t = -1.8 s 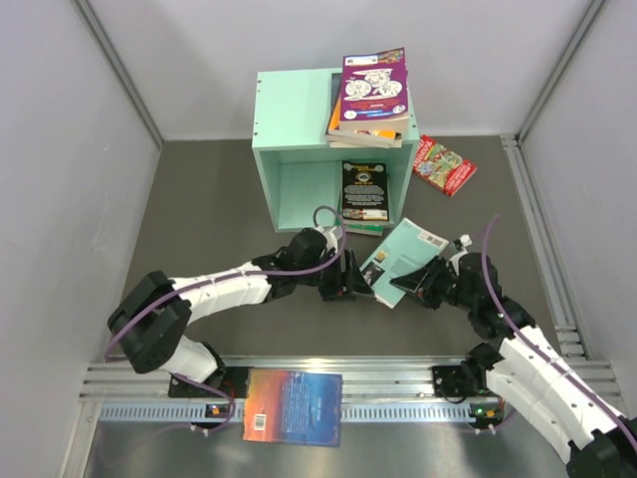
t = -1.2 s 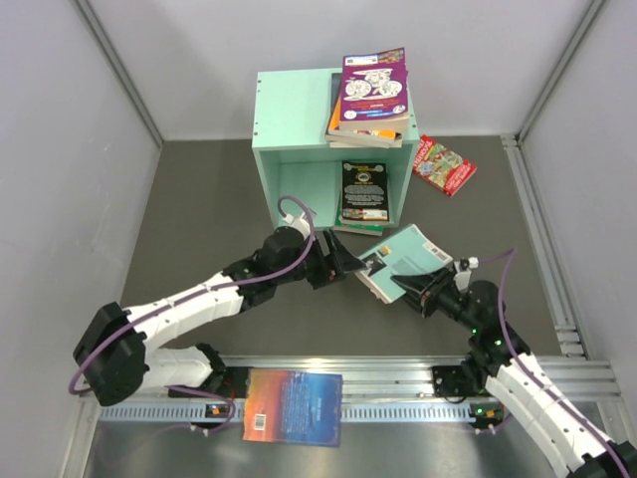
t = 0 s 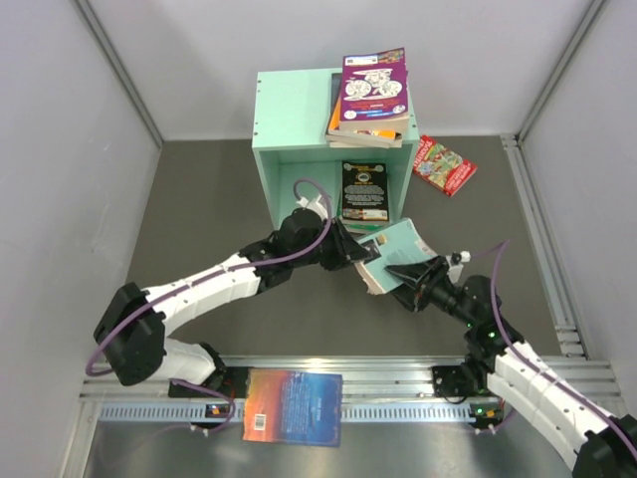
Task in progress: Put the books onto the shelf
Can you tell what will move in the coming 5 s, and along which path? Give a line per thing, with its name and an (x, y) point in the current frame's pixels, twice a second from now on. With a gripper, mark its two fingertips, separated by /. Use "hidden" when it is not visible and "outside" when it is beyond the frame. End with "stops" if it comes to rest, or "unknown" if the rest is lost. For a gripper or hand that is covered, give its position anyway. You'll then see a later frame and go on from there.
yellow and teal paperback: (396, 256) hidden hidden (366, 276) (359, 277) (365, 268) (371, 253) (367, 238) (368, 220) (374, 193) (359, 261)
robot's left gripper: (364, 257)/(370, 254) (319, 269)/(327, 270) (352, 289)/(359, 295) (357, 295)/(363, 304) (337, 244)/(371, 263) (339, 281)/(359, 279) (348, 279)/(361, 271) (353, 273)/(364, 265) (347, 269)/(354, 258) (348, 272)/(357, 259) (333, 278)/(341, 263)
robot's right gripper: (387, 267)/(384, 280) (373, 268)/(385, 290) (363, 263)/(374, 287) (365, 275)/(367, 279) (368, 275)/(370, 279) (374, 265)/(374, 269) (388, 256)/(385, 260) (384, 234)/(380, 238) (384, 215)/(380, 219) (394, 196)/(388, 200) (373, 258)/(370, 262)

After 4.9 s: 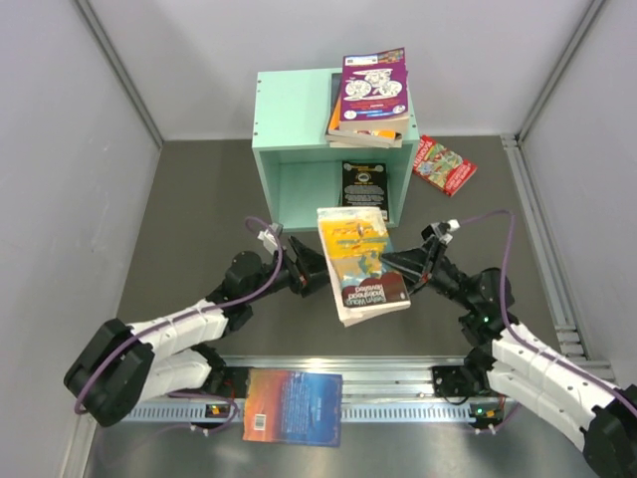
yellow and teal paperback: (362, 264) (333, 243) (351, 212) (356, 211) (360, 206) (362, 198) (363, 192) (366, 185) (365, 184) (367, 182) (369, 179)
robot's left gripper: (333, 277)/(341, 262) (332, 280)/(342, 262) (334, 276)/(347, 260) (342, 257)/(362, 244) (326, 251)/(350, 247) (318, 236)/(343, 234) (327, 229)/(351, 226) (344, 218)/(371, 216) (320, 226)/(351, 224) (324, 230)/(351, 221) (354, 227)/(378, 215)
robot's right gripper: (379, 254)/(375, 258) (345, 232)/(347, 236) (362, 206)/(363, 210) (365, 203)/(365, 207) (369, 203)/(369, 207) (375, 203)/(373, 215) (382, 216)/(377, 233) (383, 230)/(379, 243) (381, 244)/(381, 251) (385, 261)/(385, 264) (384, 267)/(385, 270)

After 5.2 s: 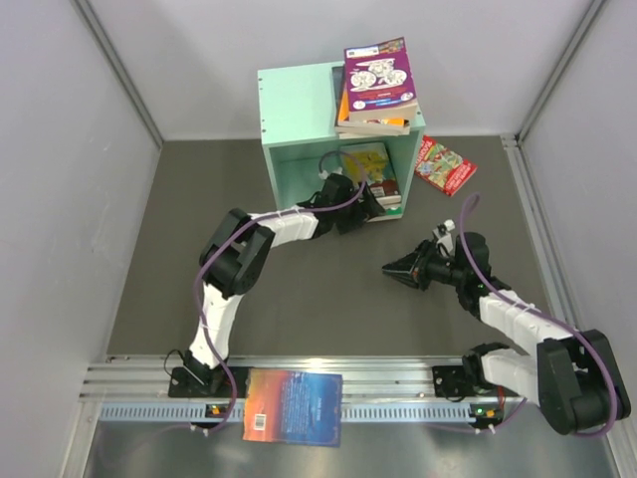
blue and orange book: (293, 407) (293, 407) (293, 407) (293, 407) (283, 414) (276, 419) (281, 418) (300, 372) (338, 246) (350, 195) (361, 179)
robot's left gripper: (361, 223)/(384, 211) (343, 222)/(369, 213) (277, 253)/(310, 247) (250, 298)/(281, 287) (247, 312)/(278, 301) (239, 314)/(270, 302) (236, 317)/(266, 305) (242, 299)/(275, 288) (253, 280)/(288, 274) (244, 272)/(278, 264) (248, 268)/(282, 260)
robot's right gripper: (383, 267)/(384, 270) (382, 266)/(384, 271) (345, 306)/(367, 313) (342, 389)/(369, 389) (315, 376)/(339, 382) (296, 381)/(311, 386) (290, 393)/(294, 393) (324, 324)/(327, 326) (369, 221)/(372, 225) (382, 184)/(383, 189) (391, 168)/(390, 173)

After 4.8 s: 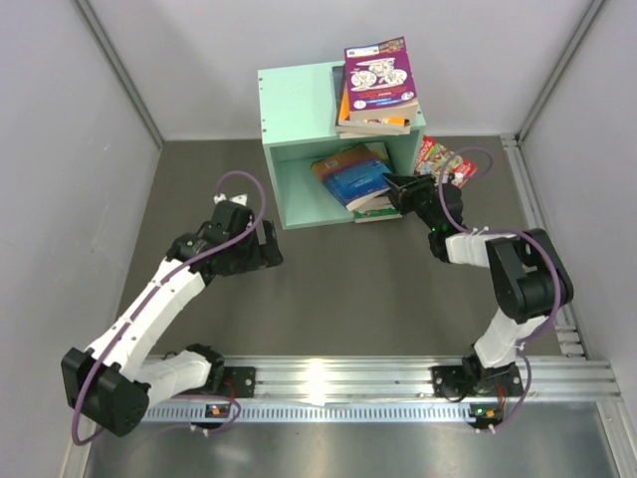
blue and orange book: (354, 177) (376, 181) (375, 181) (372, 175) (372, 176) (373, 176) (373, 176) (373, 176) (373, 176) (368, 178) (362, 180)
red Treehouse book: (443, 165) (443, 165) (443, 165) (443, 165) (443, 165) (443, 165) (443, 165) (443, 165) (427, 171) (422, 190) (418, 210)
robot's left gripper: (247, 267)/(281, 259) (252, 269)/(285, 262) (255, 270)/(288, 264) (251, 266)/(284, 259) (247, 267)/(280, 259) (246, 273)/(279, 264) (247, 275)/(279, 265) (256, 270)/(288, 260) (261, 267)/(292, 256) (258, 269)/(289, 258) (251, 269)/(283, 259)
robot's right gripper: (384, 174)/(384, 179) (407, 186)/(406, 191) (402, 195)/(401, 200) (398, 179)/(396, 192) (413, 171)/(408, 200) (480, 173)/(481, 204) (477, 129)/(489, 155) (467, 135)/(478, 159) (432, 147)/(443, 167) (414, 187)/(430, 203) (417, 212)/(419, 214)

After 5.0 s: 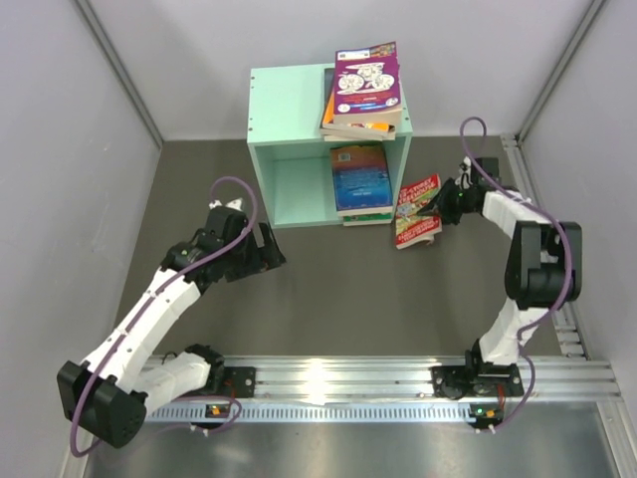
blue and orange book: (361, 180) (361, 180) (361, 180) (361, 180) (361, 180) (361, 180) (362, 180) (363, 180) (363, 180) (344, 187) (323, 200)
red Treehouse book: (418, 211) (423, 224) (398, 250) (388, 256) (344, 229) (352, 209) (364, 185) (365, 178) (362, 167) (338, 177) (310, 202)
robot's left gripper: (253, 271)/(284, 261) (294, 258)/(320, 249) (356, 269)/(380, 265) (372, 265)/(376, 264) (327, 240)/(330, 239) (337, 224)/(337, 222) (351, 198)/(353, 195) (358, 180)/(359, 178) (340, 179)/(358, 165) (320, 194)/(344, 182) (310, 200)/(336, 189)
robot's right gripper: (419, 215)/(421, 217) (425, 229)/(426, 231) (398, 255)/(399, 257) (391, 255)/(397, 267) (393, 264)/(408, 283) (395, 276)/(411, 294) (395, 277)/(412, 295) (392, 277)/(410, 295) (391, 271)/(408, 290) stops

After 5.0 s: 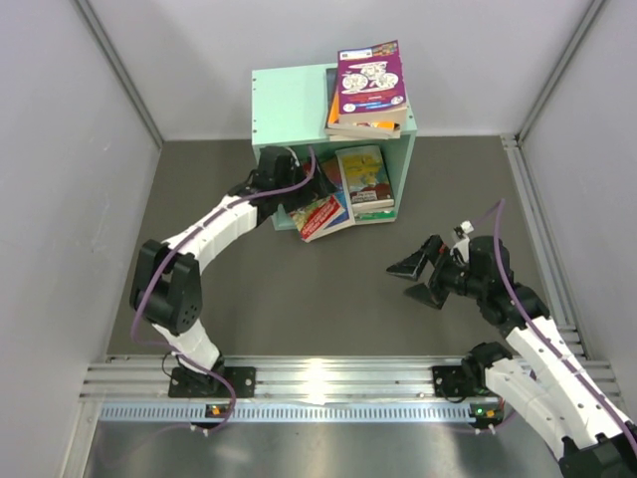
red Treehouse book: (310, 202) (308, 229) (308, 231) (308, 233) (308, 241) (296, 266) (295, 269) (294, 268) (292, 266) (301, 254) (317, 236)
robot's left gripper: (310, 200)/(336, 189) (337, 211)/(365, 207) (365, 195)/(394, 196) (321, 191)/(347, 190) (326, 199)/(355, 202) (324, 227)/(353, 233) (243, 253)/(279, 247) (234, 277)/(265, 263) (244, 288)/(272, 274) (240, 260)/(269, 247) (269, 278)/(269, 278)
robot's right gripper: (388, 269)/(404, 289) (389, 269)/(405, 289) (390, 275)/(407, 294) (390, 279)/(409, 297) (390, 278)/(408, 297) (385, 271)/(404, 290) (379, 268)/(397, 285) (320, 269)/(341, 279) (301, 266)/(314, 272) (309, 255)/(311, 255) (328, 229)/(330, 230)

